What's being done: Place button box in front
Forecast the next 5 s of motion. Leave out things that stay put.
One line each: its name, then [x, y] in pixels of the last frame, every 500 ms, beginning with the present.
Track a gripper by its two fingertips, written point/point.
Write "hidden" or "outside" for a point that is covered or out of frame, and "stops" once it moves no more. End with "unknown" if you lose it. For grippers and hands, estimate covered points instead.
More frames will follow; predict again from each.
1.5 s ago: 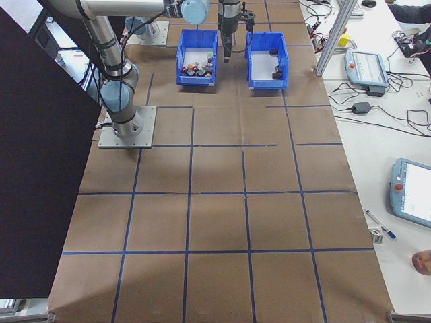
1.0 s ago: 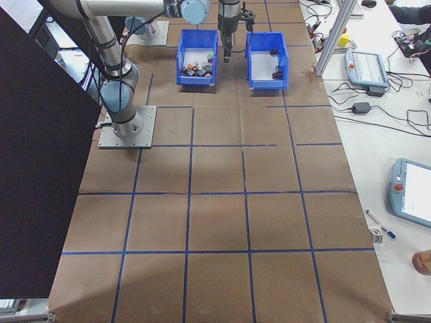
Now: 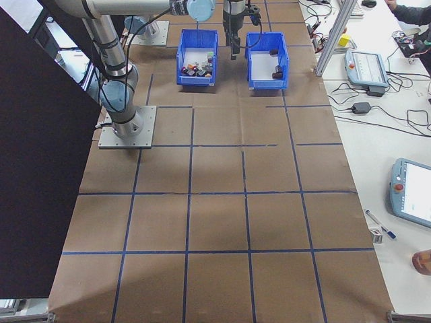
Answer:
blue bin with colored buttons: [197, 58] [197, 58] [197, 58] [197, 58] [197, 58] [197, 58] [197, 58] [199, 57] [204, 53] [208, 50] [220, 46]
blue bin with black parts: [267, 61] [267, 61] [267, 61] [267, 61] [267, 61] [268, 61] [269, 61] [273, 62] [283, 64] [293, 67] [296, 74]
robot's left gripper: outside outside/[215, 1] outside/[212, 6] [201, 4]/[209, 12] [192, 22]/[205, 26] [177, 30]/[192, 33] [171, 37]/[186, 38] [171, 46]/[185, 47] [180, 51]/[183, 51] [185, 51]/[185, 51] [202, 37]/[202, 37]
robot's right gripper: [229, 46]/[233, 60] [242, 46]/[254, 57] [258, 37]/[275, 42] [258, 32]/[276, 34] [253, 34]/[270, 35] [249, 44]/[265, 46] [251, 52]/[258, 53] [256, 54]/[257, 54] [263, 47]/[264, 47] [275, 52]/[276, 52] [280, 65]/[281, 65]

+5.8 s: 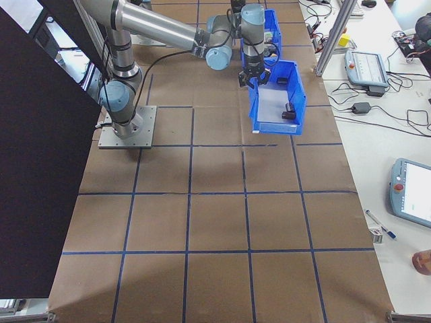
blue bin with colored buttons: [261, 38] [268, 52] [269, 56] [269, 60] [269, 63] stops
blue bin with black parts: [277, 97] [260, 105] [256, 106] [253, 106] [249, 107] [242, 108] [226, 106] [216, 98] [211, 88] [209, 81] [206, 74]
robot's left gripper: [242, 35]/[242, 35] [250, 48]/[250, 48] [251, 56]/[251, 56] [251, 58]/[251, 58] [245, 57]/[259, 55] [240, 51]/[257, 50] [229, 24]/[245, 27] outside/[222, 4] outside outside outside
robot's right gripper: [254, 91]/[255, 90] [238, 99]/[239, 99] [232, 101]/[234, 101] [231, 100]/[232, 100] [228, 102]/[229, 102] [219, 102]/[220, 102] [203, 100]/[204, 100] [197, 95]/[198, 95] [192, 80]/[194, 80] [186, 68]/[187, 68] [185, 65]/[186, 65]

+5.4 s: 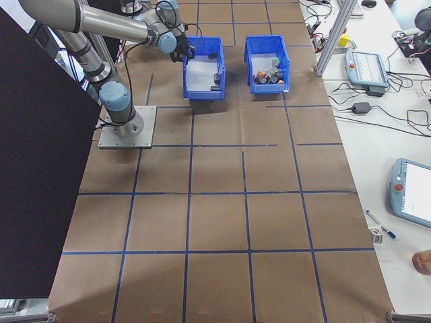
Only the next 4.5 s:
robot's right gripper: [187, 66]/[188, 65] [189, 68]/[190, 68] [180, 66]/[196, 65] [181, 63]/[197, 62] [186, 52]/[203, 53] [201, 51]/[218, 56] [219, 53]/[228, 65] [236, 48]/[238, 61] [234, 51]/[235, 64] [233, 51]/[233, 64]

